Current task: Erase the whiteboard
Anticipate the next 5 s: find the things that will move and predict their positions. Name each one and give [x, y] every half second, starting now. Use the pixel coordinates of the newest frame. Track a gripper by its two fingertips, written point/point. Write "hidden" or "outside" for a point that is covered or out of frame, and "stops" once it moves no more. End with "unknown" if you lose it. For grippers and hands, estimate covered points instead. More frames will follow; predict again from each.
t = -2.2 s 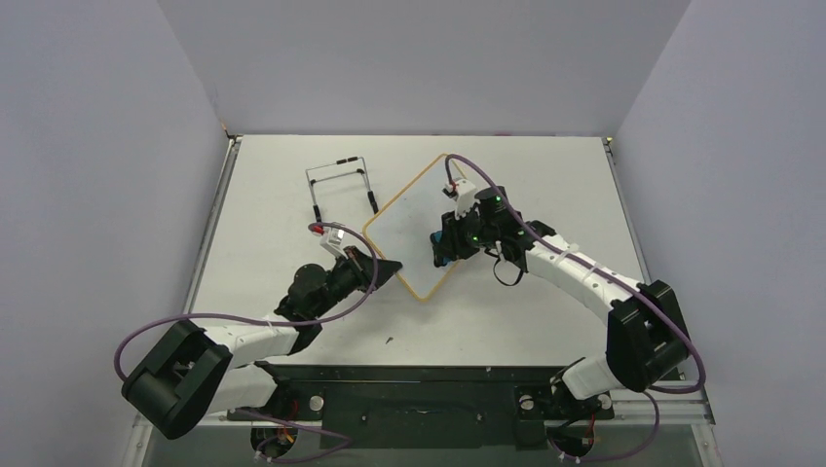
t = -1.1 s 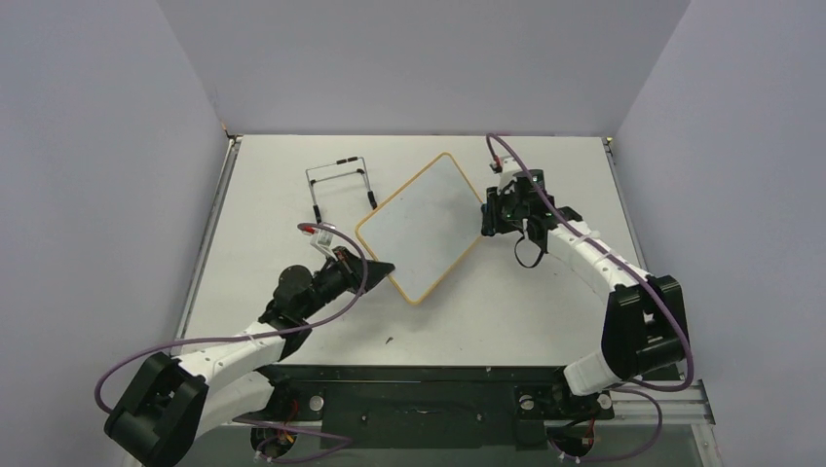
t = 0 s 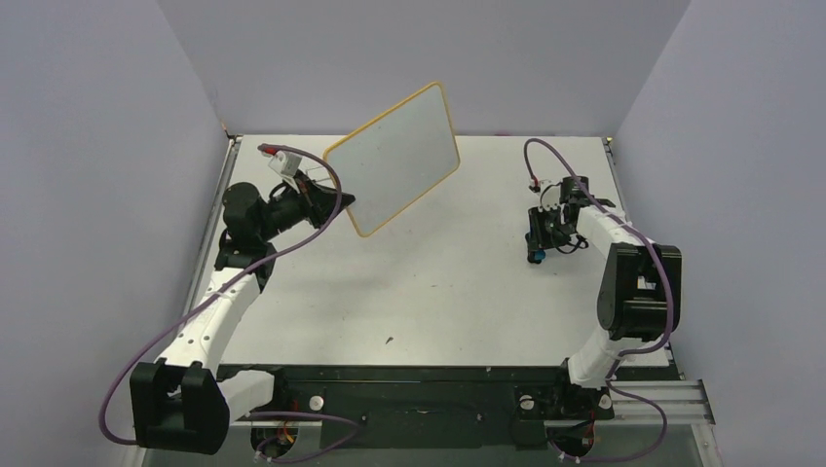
yellow-framed whiteboard: [394, 159] [384, 197] [381, 213] [382, 211] [384, 210] [384, 209] [366, 180] [362, 160] [367, 146] [359, 141] [343, 147]
robot's left gripper: [353, 195]/[354, 196] [347, 202]/[349, 203] [345, 202]/[347, 204] [347, 203]/[349, 205] [348, 206]/[349, 208] [347, 207]/[348, 210] [325, 171]/[326, 173] [326, 147]/[327, 148] [329, 125]/[330, 127] [335, 113]/[336, 114] [302, 137]/[304, 138]
robot's right gripper: [531, 249]/[537, 248] [532, 253]/[538, 251] [524, 250]/[544, 244] [495, 250]/[506, 222] [429, 205]/[425, 171] [417, 202]/[416, 177] [460, 204]/[466, 170] [450, 263]/[449, 233] stops

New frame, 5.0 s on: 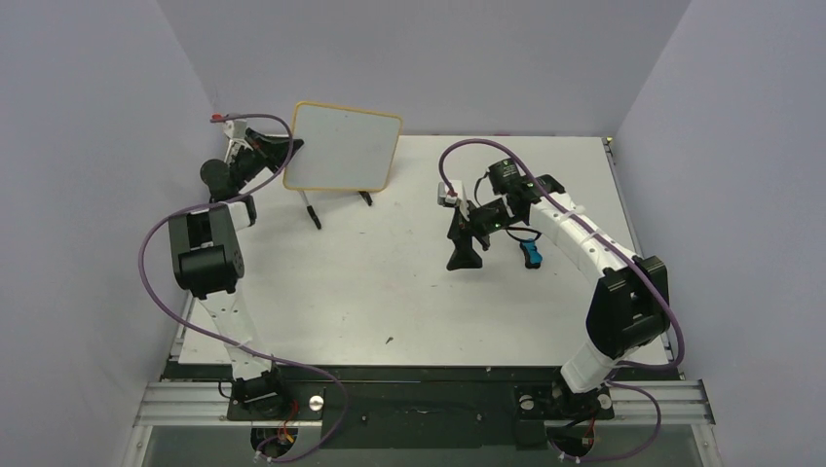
yellow-framed whiteboard: [342, 147] [333, 157] [326, 165] [325, 164] [321, 161] [312, 159] [295, 160] [287, 159] [279, 154] [269, 153] [256, 158]
wire easel stand: [333, 190] [330, 188] [328, 187] [326, 187] [321, 184] [312, 182] [298, 181] [292, 179] [283, 178] [275, 179] [262, 179]
robot's left gripper: [301, 140]/[302, 141] [290, 160]/[291, 161] [284, 175]/[286, 176] [283, 176]/[285, 177] [281, 174]/[283, 174] [272, 170]/[274, 170] [255, 176]/[257, 177] [250, 179]/[252, 179] [242, 165]/[244, 165] [233, 159]/[235, 159] [222, 178]/[224, 178]
robot's right gripper: [447, 267]/[447, 238] [446, 269]/[446, 240] [446, 269]/[446, 240] [446, 269]/[446, 240] [446, 269]/[446, 240] [446, 269]/[445, 241] [445, 275]/[443, 247] [445, 280]/[441, 251] [444, 288]/[438, 260] stops

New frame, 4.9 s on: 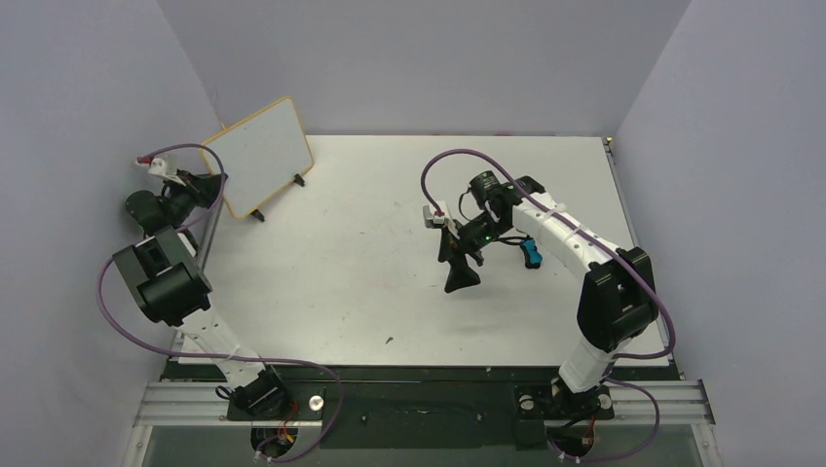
yellow-framed whiteboard: [258, 157] [247, 158] [249, 157] [272, 158] [330, 172] [330, 172] [321, 148] [320, 148] [310, 158] [305, 162] [302, 165]
wire easel stand: [265, 179] [252, 179] [251, 180] [269, 185] [319, 196] [320, 198] [312, 192] stops
robot's left gripper: [222, 175]/[224, 175] [209, 182]/[211, 183] [210, 184]/[212, 184] [247, 179]/[249, 179] [295, 188]/[297, 188] [298, 181]/[299, 181] [280, 151]/[281, 152] [279, 156]/[280, 156] [266, 159]/[267, 161] [261, 171]/[262, 172] [256, 181]/[257, 181]

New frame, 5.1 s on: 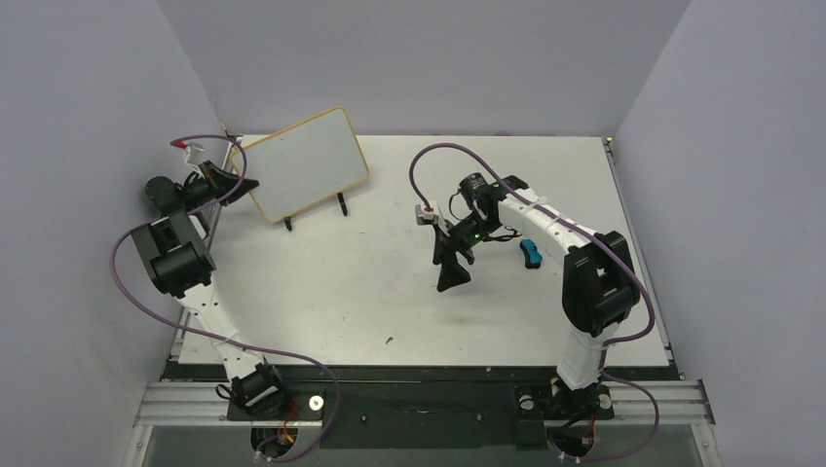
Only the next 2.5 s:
robot's left gripper: [256, 182]/[257, 183] [256, 182]/[257, 182] [252, 180]/[255, 183] [248, 176]/[254, 181] [226, 177]/[236, 181] [218, 177]/[234, 175]

